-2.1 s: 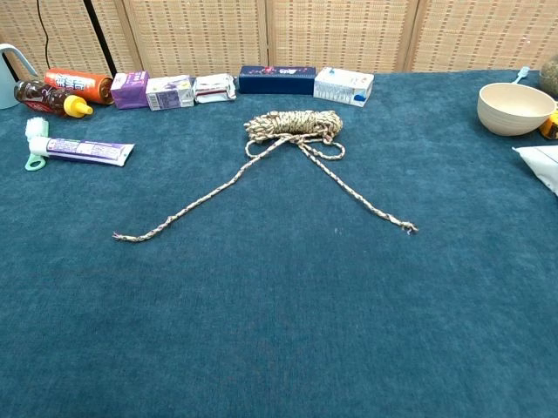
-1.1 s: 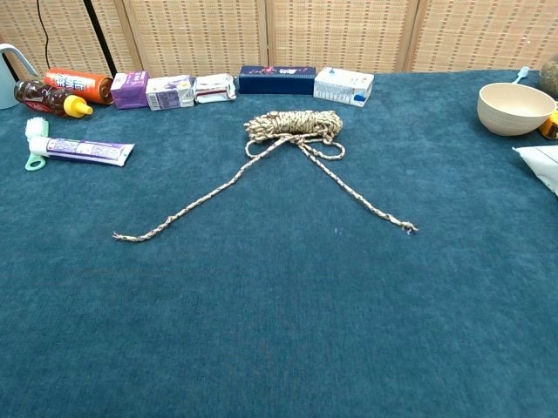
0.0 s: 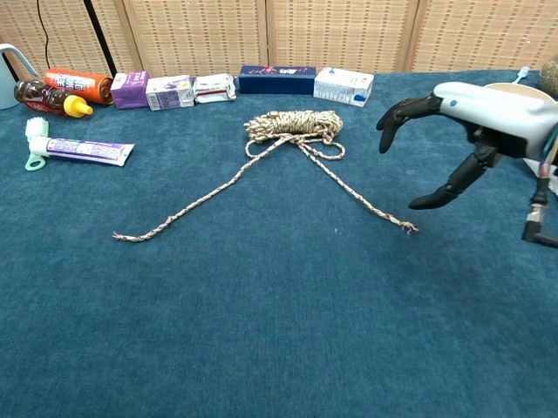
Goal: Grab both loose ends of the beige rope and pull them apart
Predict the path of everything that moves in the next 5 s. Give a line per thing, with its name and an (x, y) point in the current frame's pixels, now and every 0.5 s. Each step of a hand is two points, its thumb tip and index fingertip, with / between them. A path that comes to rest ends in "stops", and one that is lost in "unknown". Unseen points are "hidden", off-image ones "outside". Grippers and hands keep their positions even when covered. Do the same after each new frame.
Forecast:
right robot hand: (412, 206)/(383, 151) (385, 216)/(363, 167) (383, 223)/(365, 177) (387, 226)/(371, 180) (400, 214)/(389, 171) (417, 199)/(408, 164) (404, 194)/(398, 175) (404, 195)/(400, 180) (406, 193)/(402, 182) (407, 192)/(404, 185) (408, 188)/(406, 182)

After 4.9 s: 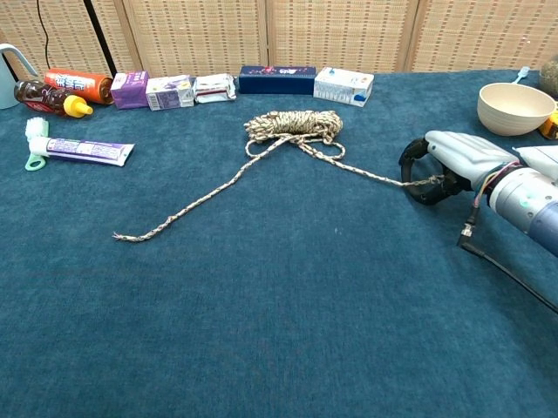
left robot hand: outside outside outside (4, 193)/(9, 166) (69, 217)/(80, 193) (102, 239)/(112, 216) (114, 243)/(124, 224) (123, 246)/(133, 230) (128, 243)/(134, 233) (128, 239)/(133, 234) (108, 228)/(113, 223)
right robot hand: (408, 188)/(406, 182) (407, 186)/(405, 181) (404, 184)/(402, 179) (406, 186)/(404, 181) (404, 186)/(402, 180) (402, 188)/(400, 183) (405, 187)/(404, 182) (410, 187)/(408, 182) (413, 188)/(411, 183) (415, 187)/(413, 182) (418, 182)/(415, 176)

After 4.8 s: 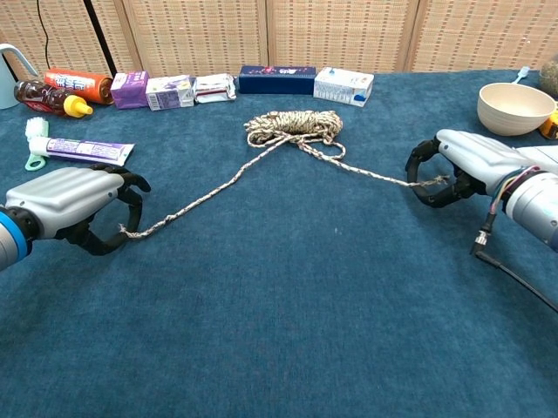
beige rope bundle: (288, 141) (286, 141) (283, 140) (285, 139) (286, 138) (286, 140) (283, 144) (278, 148) (275, 152) (278, 154) (279, 155)
left robot hand: (126, 236)/(132, 231) (87, 220)/(92, 214) (39, 201)/(44, 196) (5, 186)/(7, 181) outside outside outside outside (3, 190)/(34, 104) outside outside
right robot hand: (414, 186)/(412, 181) (422, 176)/(419, 171) (435, 165)/(432, 160) (474, 150)/(472, 144) (518, 138)/(516, 132) (532, 135)/(529, 129) (485, 143)/(483, 137) (452, 161)/(441, 124) (458, 180)/(434, 96) (521, 180)/(493, 85) outside

